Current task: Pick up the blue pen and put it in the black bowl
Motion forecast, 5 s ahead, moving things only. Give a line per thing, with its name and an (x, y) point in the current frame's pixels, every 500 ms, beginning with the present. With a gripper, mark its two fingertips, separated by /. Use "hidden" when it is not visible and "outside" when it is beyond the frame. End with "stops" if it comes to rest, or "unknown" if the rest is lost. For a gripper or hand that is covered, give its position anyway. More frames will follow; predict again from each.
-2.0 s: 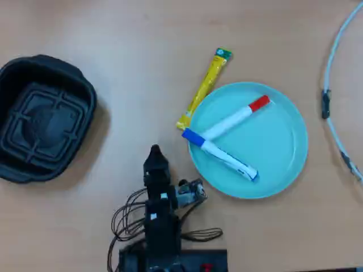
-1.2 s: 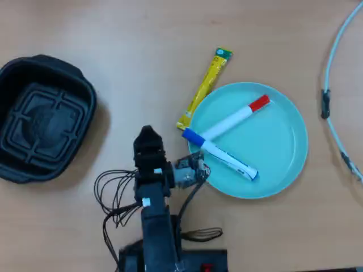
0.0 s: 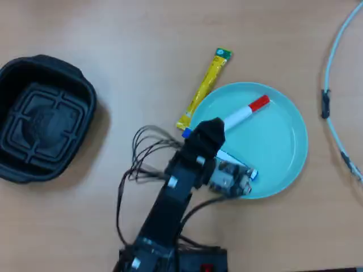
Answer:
blue-capped marker pen: (220, 155) (220, 155) (220, 155) (218, 158) (217, 158) (213, 158) (209, 152) (191, 142) (158, 133) (130, 132) (103, 132)
gripper: (221, 120)/(205, 136) (230, 133)/(212, 146) (220, 149)/(204, 158) (214, 158)/(199, 166) (212, 155)/(199, 163) (200, 161)/(199, 162) (197, 149)/(195, 151) (182, 133)/(181, 135) (145, 115)/(145, 117) (97, 102)/(97, 104) (59, 110)/(60, 112)

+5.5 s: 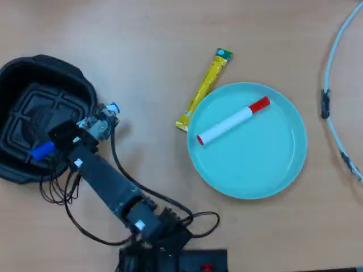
blue-capped marker pen: (75, 131) (58, 123) (42, 115) (32, 112) (33, 118) (32, 117) (29, 114) stops
gripper: (55, 128)/(56, 130) (17, 103)/(18, 105) outside (4, 114)/(5, 116) (6, 119)/(7, 121) outside/(9, 124) outside/(9, 125) (28, 119)/(39, 134) (77, 123)/(87, 139) (144, 142)/(144, 157) (163, 163)/(159, 177)

